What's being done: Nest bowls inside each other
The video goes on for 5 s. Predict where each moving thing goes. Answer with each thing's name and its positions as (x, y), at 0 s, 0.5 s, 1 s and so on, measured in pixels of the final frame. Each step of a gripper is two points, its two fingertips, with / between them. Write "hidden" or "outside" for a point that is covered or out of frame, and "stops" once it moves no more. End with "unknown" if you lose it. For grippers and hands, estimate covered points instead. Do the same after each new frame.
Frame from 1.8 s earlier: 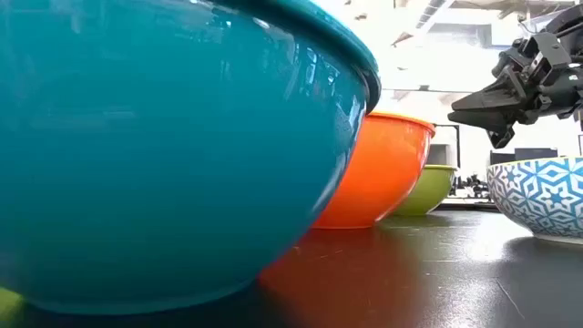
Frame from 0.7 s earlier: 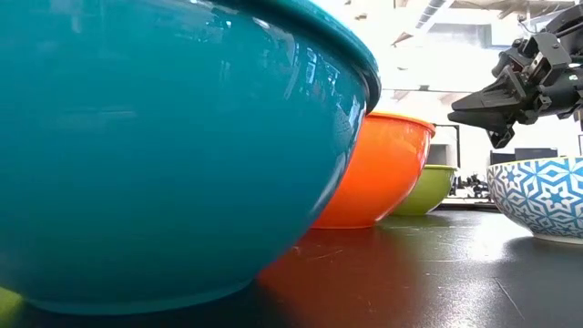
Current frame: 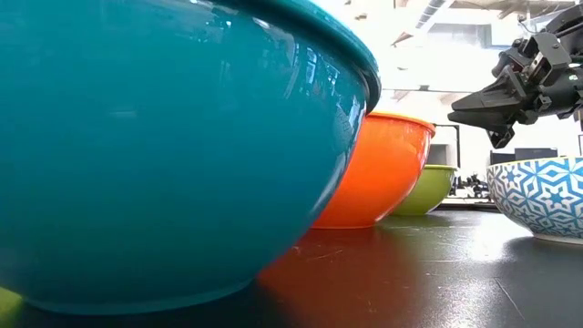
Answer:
orange bowl: (348, 168) (348, 168) (348, 168) (348, 168) (348, 168) (347, 167) (346, 167) (345, 167) (339, 157) hidden hidden
right gripper: (452, 106)/(448, 117) (448, 84)/(447, 95) (445, 63)/(446, 73) (415, 51)/(418, 62) (369, 44)/(373, 59) (362, 70)/(373, 84) (382, 118)/(403, 128) (400, 144)/(416, 150) (390, 136)/(397, 139) (312, 103)/(318, 106) (260, 113)/(265, 116)

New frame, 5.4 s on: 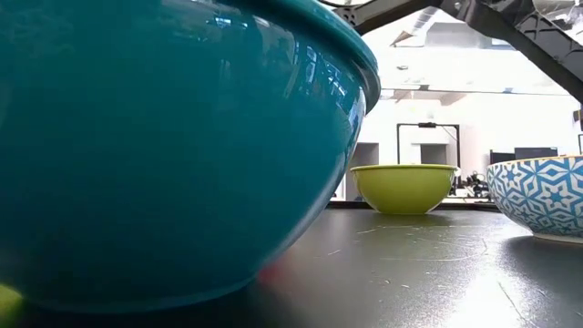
olive green bowl: (404, 189) (404, 189) (404, 189) (404, 189) (404, 189) (404, 189) (404, 189) (404, 189) (396, 185) (386, 181) hidden
right gripper: (248, 148)/(253, 150) (245, 151)/(256, 155) (238, 140)/(255, 146) (255, 105)/(273, 112) (317, 101)/(333, 105) (389, 107)/(402, 108) (437, 153)/(452, 153) (431, 172)/(445, 173) (425, 175)/(435, 176) (393, 157)/(398, 158) (266, 108)/(271, 111)

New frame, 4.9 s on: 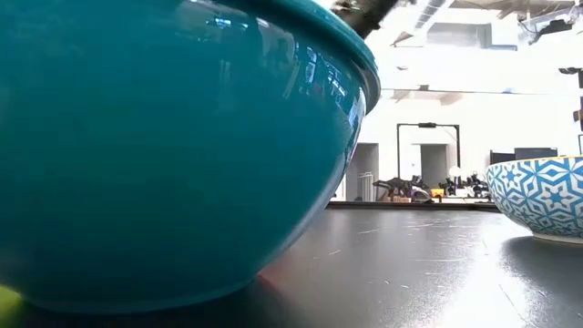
teal bowl: (146, 141) (146, 141) (146, 141) (146, 141) (146, 141) (146, 141) (146, 141) (146, 141) (147, 140) (191, 60) (211, 44)
right gripper: (285, 111)/(291, 114) (243, 127)/(248, 130) (238, 158)/(245, 161) (237, 157)/(248, 162) (234, 135)/(252, 142) (237, 89)/(258, 96) (234, 59)/(261, 66) (242, 106)/(270, 113) (256, 135)/(264, 138) (261, 62)/(268, 65) (248, 54)/(255, 57)

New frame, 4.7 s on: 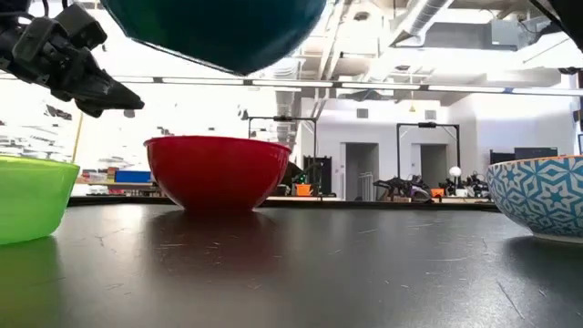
teal bowl: (213, 7) (209, 69) (214, 126) (220, 144) (222, 151) (222, 156) hidden hidden hidden hidden hidden
right gripper: (264, 18)/(271, 22) (238, 77)/(243, 80) (236, 131)/(241, 134) (243, 147)/(249, 150) (246, 153)/(252, 156) (247, 157)/(252, 160) (246, 157)/(252, 160) (245, 156)/(251, 159) (240, 151)/(255, 158) (238, 133)/(253, 142) (233, 117)/(246, 127)

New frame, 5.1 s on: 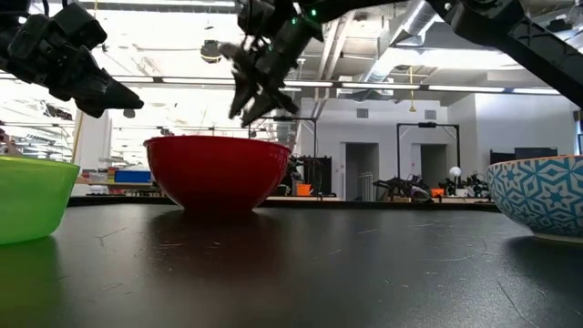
blue and white patterned bowl: (567, 199) (567, 199) (567, 199) (567, 199) (567, 199) (567, 199) (543, 194) (426, 173) (309, 152) (216, 135) hidden
right gripper: (230, 118)/(242, 127) (290, 86)/(300, 100) outside outside outside (579, 186)/(581, 187) (558, 195)/(560, 196) (443, 177)/(446, 179) (327, 159)/(332, 161) (238, 150)/(243, 152) (245, 170)/(253, 173)

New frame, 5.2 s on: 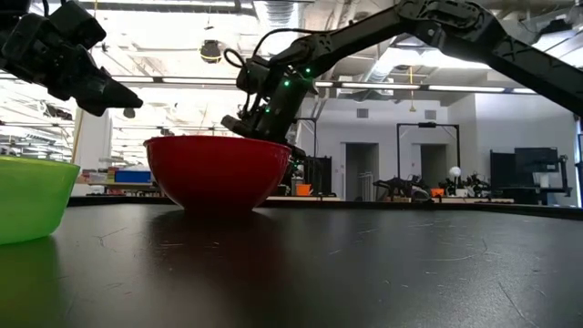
translucent bright green bowl: (15, 199) (15, 199) (15, 199) (15, 199) (15, 199) (15, 199) (15, 199) (12, 194) (29, 139) hidden hidden
right gripper: (246, 177)/(255, 179) (238, 157)/(255, 165) (221, 118)/(235, 128) (143, 46)/(166, 69) (75, 70)/(107, 92) (61, 110)/(97, 132) (32, 137)/(73, 156) (22, 191)/(60, 206) (38, 142)/(51, 154) (132, 150)/(142, 157) (226, 157)/(232, 161)

